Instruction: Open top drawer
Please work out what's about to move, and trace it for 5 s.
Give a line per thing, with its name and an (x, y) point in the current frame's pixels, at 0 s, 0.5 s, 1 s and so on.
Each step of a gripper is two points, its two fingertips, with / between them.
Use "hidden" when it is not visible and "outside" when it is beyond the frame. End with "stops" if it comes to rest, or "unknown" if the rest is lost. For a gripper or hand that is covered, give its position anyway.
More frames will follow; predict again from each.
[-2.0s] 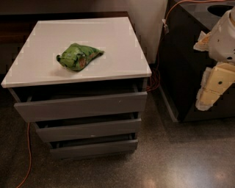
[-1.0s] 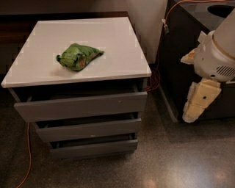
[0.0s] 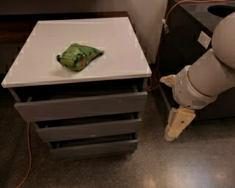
robot gripper: (160, 80)/(168, 139) (151, 82)/(162, 138) (144, 85)/(155, 139) (129, 90)/(143, 140) (115, 96)/(130, 141) (111, 95)/(124, 136) (106, 94)/(119, 132) (103, 92)/(114, 128) (101, 94)/(110, 124) (101, 97)/(106, 116) (101, 102)/(104, 109)

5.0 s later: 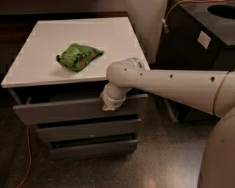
robot gripper: (101, 102)/(104, 109) (101, 102)/(104, 109) (101, 102)/(104, 108) (101, 103)/(103, 109) (101, 104)/(103, 109) (101, 104)/(103, 109) (101, 104)/(103, 109) (101, 104)/(103, 109) (101, 104)/(103, 109) (101, 104)/(103, 109) (101, 101)/(106, 116)

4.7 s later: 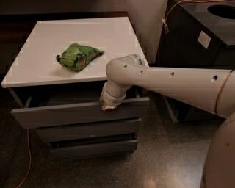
robot gripper: (101, 104)/(103, 109) (101, 100)/(107, 120) (102, 94)/(111, 131) (106, 87)/(117, 140) (112, 86)/(119, 144) (108, 91)/(116, 145) (105, 94)/(112, 144) (102, 96)/(109, 141) (100, 97)/(106, 137) (100, 98)/(106, 134) (101, 101)/(104, 127)

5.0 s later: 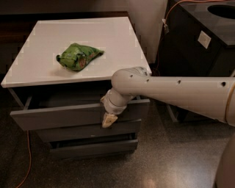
grey drawer: (82, 108) (82, 114) (81, 118) (81, 120) (81, 120) (81, 120) (81, 120) (81, 121) (81, 121) (81, 122) (80, 124)
small white bowl: hidden (114, 83) (114, 86) (115, 88) (115, 88) (115, 88) (115, 88) (115, 88) (115, 89) (115, 90) (115, 91)
robot gripper: (101, 101)/(104, 127) (102, 113)/(104, 127) (103, 121)/(105, 130) (105, 123)/(106, 130) (108, 120)/(109, 124) (105, 119)/(107, 122) (103, 117)/(105, 120) (100, 121)/(102, 123) (97, 124)/(99, 127) (97, 125)/(99, 129) (97, 128)/(98, 132)

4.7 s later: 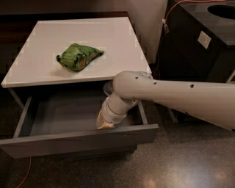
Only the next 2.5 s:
grey drawer: (80, 122) (80, 124) (80, 126) stops
small white bowl: (115, 90) (115, 92) (115, 94) stops
robot gripper: (97, 126)/(98, 129) (96, 129)/(98, 133) (96, 133)/(97, 136) (95, 136)/(97, 139) (97, 132)/(98, 135) (98, 128)/(100, 131)

